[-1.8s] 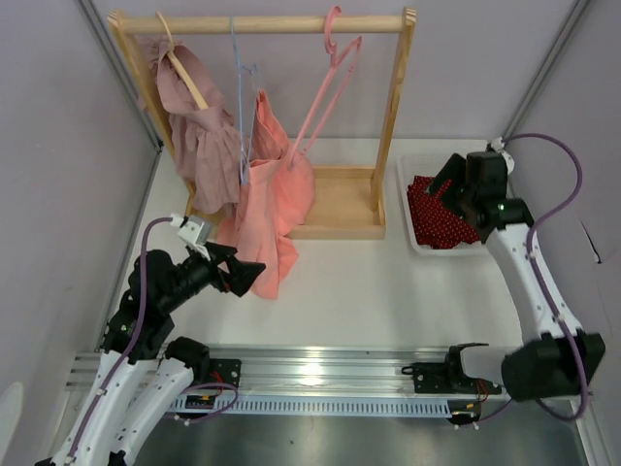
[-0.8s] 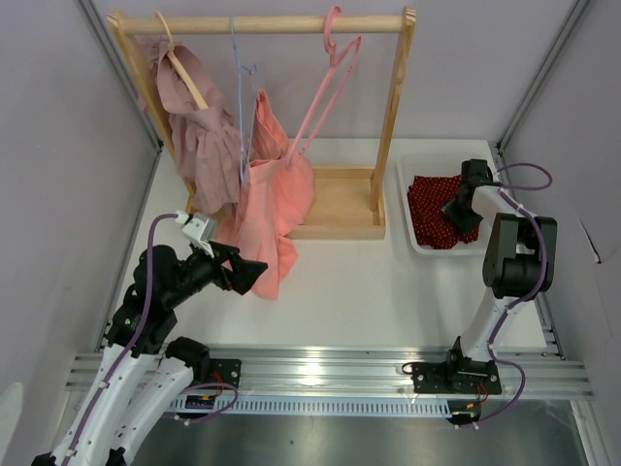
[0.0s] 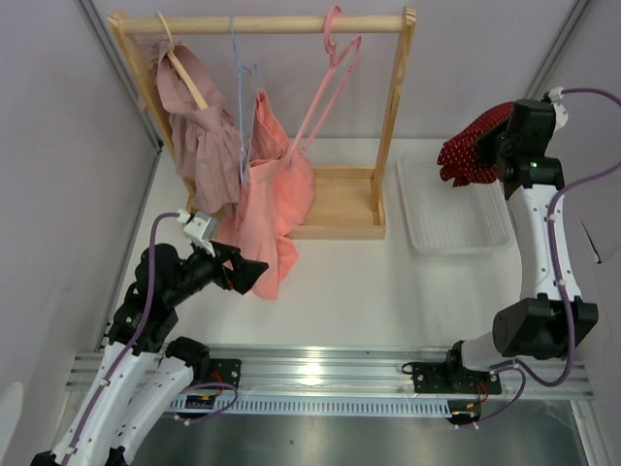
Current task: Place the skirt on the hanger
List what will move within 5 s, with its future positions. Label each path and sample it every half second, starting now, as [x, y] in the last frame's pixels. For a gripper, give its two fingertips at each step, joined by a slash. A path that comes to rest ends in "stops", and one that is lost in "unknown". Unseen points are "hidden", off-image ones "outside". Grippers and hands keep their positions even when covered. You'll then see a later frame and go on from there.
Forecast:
red polka-dot skirt: [476, 147] [412, 202] [362, 256] [343, 281] [343, 281] [343, 280] [342, 277] [334, 299] [352, 291] [352, 295] [346, 301]
robot's left gripper: [241, 250]/[267, 263] [241, 250]/[267, 263] [251, 252]/[274, 263] [278, 276]/[298, 283] [264, 265]/[288, 268] [264, 262]/[289, 266] [267, 264]/[292, 268] [281, 266]/[302, 271] [293, 268]/[312, 274] [310, 257]/[327, 266] [326, 240]/[335, 258]
robot's right gripper: [482, 139]/[482, 139] [429, 164]/[429, 164] [348, 251]/[367, 258] [342, 281]/[354, 283] [334, 339]/[346, 339] [325, 324]/[341, 326] [331, 319]/[331, 319] [333, 277]/[333, 277] [358, 262]/[358, 262] [350, 269]/[350, 269] [347, 277]/[347, 277]

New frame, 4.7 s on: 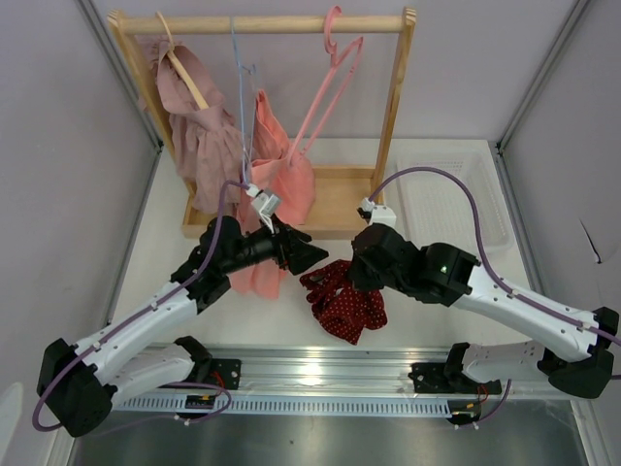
red polka-dot skirt: [346, 300] [346, 301] [347, 302] [347, 299] [330, 272] [333, 256] [332, 263] [325, 281] [326, 280] stops
blue wire hanger: [246, 105] [245, 105] [245, 105] [245, 105] [239, 105] [233, 102] [236, 103] [240, 105] stops
robot's left gripper: [312, 239]/[328, 252] [333, 247]/[340, 265] [341, 258]/[347, 270] [345, 261]/[345, 261] [289, 228]/[289, 228] [260, 219]/[260, 219] [263, 235]/[263, 235] [283, 271]/[283, 271] [280, 273]/[280, 273] [265, 262]/[285, 261] [260, 255]/[280, 255]
robot's right gripper: [348, 274]/[348, 274] [347, 277]/[347, 277] [348, 278]/[348, 278] [350, 277]/[350, 277] [374, 285]/[374, 285] [422, 234]/[422, 234] [424, 228]/[424, 228] [373, 255]/[394, 255] [281, 329]/[298, 319] [265, 332]/[277, 325] [263, 331]/[272, 325]

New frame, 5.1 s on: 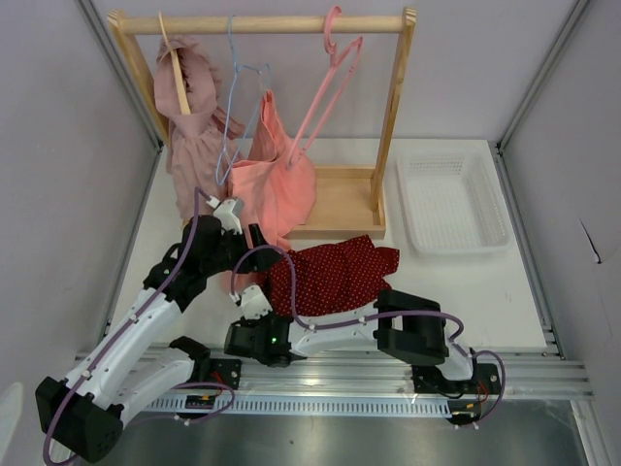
red polka-dot skirt: [329, 278] [327, 279] [324, 279] [328, 280] [331, 282] [334, 281] [337, 280] [337, 280] [338, 279] [340, 278] [345, 267]
robot's left gripper: [260, 256]/[280, 256] [263, 259]/[282, 260] [268, 272]/[284, 274] [274, 271]/[289, 274] [277, 295]/[291, 298] [269, 297]/[283, 297] [274, 309]/[289, 311] [276, 321]/[294, 326] [280, 313]/[290, 314] [286, 321]/[294, 322] [285, 260]/[285, 260]
robot's right gripper: [266, 331]/[274, 326] [282, 321]/[282, 321] [312, 301]/[312, 301] [348, 280]/[348, 280] [362, 251]/[362, 251] [369, 241]/[369, 241] [370, 238]/[370, 238] [371, 237]/[371, 237] [375, 237]/[375, 237] [376, 239]/[376, 239] [382, 224]/[382, 224]

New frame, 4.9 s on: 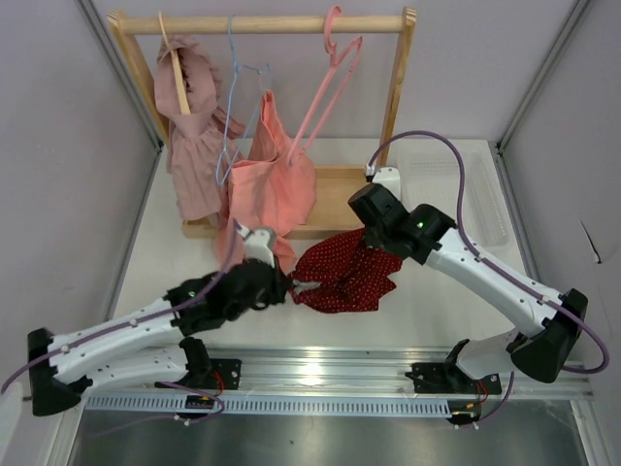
red polka-dot skirt: [346, 271] [330, 231] [350, 223] [349, 244] [336, 281] [335, 280] [335, 293] stops
coral pink garment: [266, 200] [266, 200] [266, 200] [266, 200] [266, 196] [267, 184] [267, 189] stops
robot's left gripper: [290, 282]/[290, 282] [260, 181]/[260, 181] [259, 179]/[259, 179] [248, 200]/[248, 200] [275, 210]/[275, 210] [278, 215]/[278, 215] [274, 284]/[274, 284] [267, 277]/[282, 278] [273, 259]/[283, 268] [247, 121]/[269, 137] [304, 90]/[332, 99]
robot's right gripper: [379, 231]/[379, 231] [421, 175]/[421, 175] [439, 170]/[439, 170] [455, 190]/[455, 190] [410, 204]/[410, 204] [405, 211]/[405, 211] [405, 279]/[408, 280] [397, 273]/[417, 280] [396, 263]/[417, 271] [392, 258]/[414, 265] [388, 252]/[409, 259]

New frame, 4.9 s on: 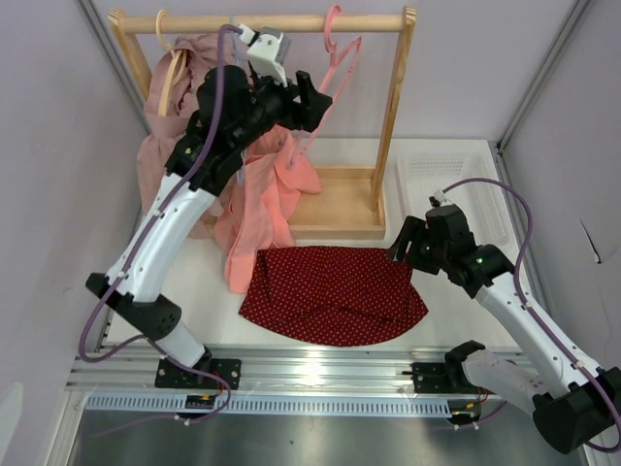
pink plastic hanger: [327, 89] [327, 89] [329, 85] [326, 71] [322, 79] [321, 117] [317, 186] [345, 280] [355, 306] stops
robot's left gripper: [302, 89]/[331, 98] [308, 93]/[336, 103] [322, 103]/[322, 103] [317, 95]/[317, 95] [302, 100]/[302, 100] [299, 145]/[299, 145] [286, 205]/[286, 205] [322, 294]/[322, 294] [327, 311]/[327, 311] stops
robot's right gripper: [388, 253]/[410, 259] [388, 252]/[408, 259] [389, 253]/[407, 258] [389, 252]/[407, 258] [389, 252]/[406, 258] [389, 252]/[407, 258] [397, 250]/[416, 256] [414, 244]/[432, 250] [402, 289]/[417, 293] [391, 313]/[406, 317] [389, 316]/[404, 321]

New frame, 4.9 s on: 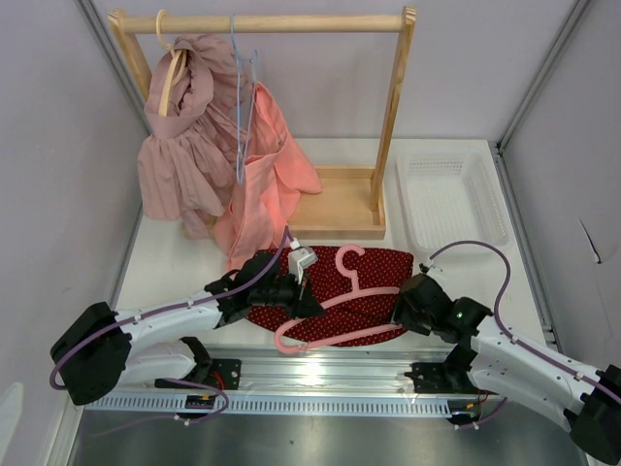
pink plastic hanger: [353, 308] [351, 305] [348, 307] [348, 298] [346, 295] [343, 292] [340, 289] [337, 285] [334, 282] stops
robot's left gripper: [324, 310]/[324, 310] [321, 309]/[321, 309] [318, 312]/[318, 312] [318, 303]/[318, 303] [319, 307]/[319, 307] [314, 302]/[314, 302] [311, 300]/[311, 300] [308, 294]/[308, 294] [305, 291]/[305, 291] stops
robot's right gripper: [389, 316]/[405, 322] [392, 312]/[400, 315] [394, 304]/[396, 304] [397, 297]/[398, 298] [398, 296]/[399, 297] [399, 297]/[400, 297] [397, 288]/[398, 288] [403, 290]/[405, 290] [414, 286]/[417, 287] [406, 298]/[419, 302] [350, 305]/[365, 304]

